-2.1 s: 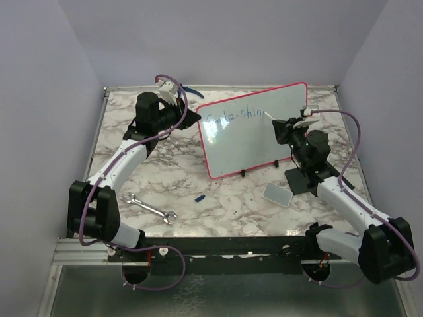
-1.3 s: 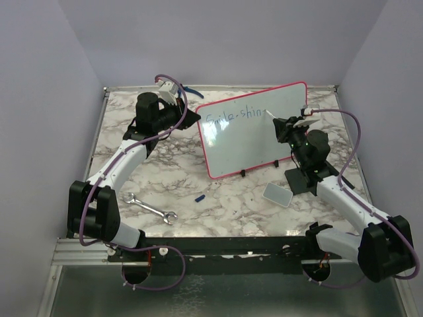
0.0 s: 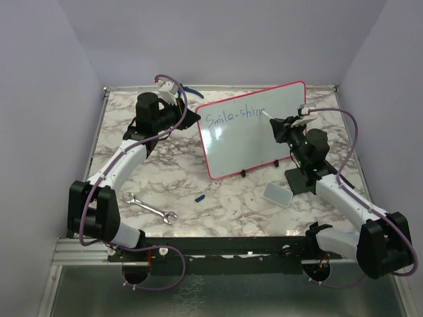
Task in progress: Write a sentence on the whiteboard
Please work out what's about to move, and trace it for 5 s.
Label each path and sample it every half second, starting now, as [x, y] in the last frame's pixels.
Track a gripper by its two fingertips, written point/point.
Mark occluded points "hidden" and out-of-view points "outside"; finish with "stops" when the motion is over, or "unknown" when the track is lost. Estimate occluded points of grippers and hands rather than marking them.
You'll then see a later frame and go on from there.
white marker pen: [271, 118] [271, 118] [272, 119] [274, 119] [275, 119] [276, 121] [280, 121] [285, 118] [286, 118] [285, 118] [283, 111]
robot's right gripper: [272, 119]/[273, 119] [273, 119]/[274, 119] [275, 120]/[276, 120] [276, 120]/[278, 120] [278, 120]/[279, 120] [279, 121]/[280, 120] [281, 123]/[282, 123] [292, 118]/[294, 118] [291, 118]/[292, 118] [288, 120]/[289, 120] [285, 112]/[286, 112]

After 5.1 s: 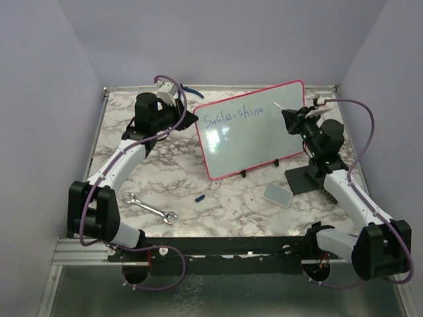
robot's right gripper: [285, 110]/[286, 110] [283, 110]/[284, 110] [284, 110]/[285, 110] [284, 119]/[285, 119] stops

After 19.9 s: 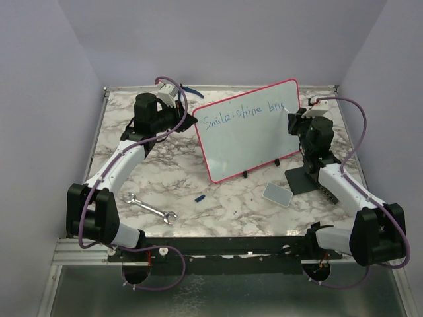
white marker pen: [290, 113] [290, 111] [290, 110] [290, 110] [290, 113] [289, 116] [292, 115] [295, 108] [293, 103] stops
robot's right gripper: [291, 114]/[293, 114] [292, 111]/[293, 111] [291, 111]/[293, 111] [292, 111]/[293, 111] [291, 116]/[293, 116] [289, 117]/[290, 117] [297, 116]/[298, 116] [298, 108]/[299, 109] [293, 104]/[294, 104] stops

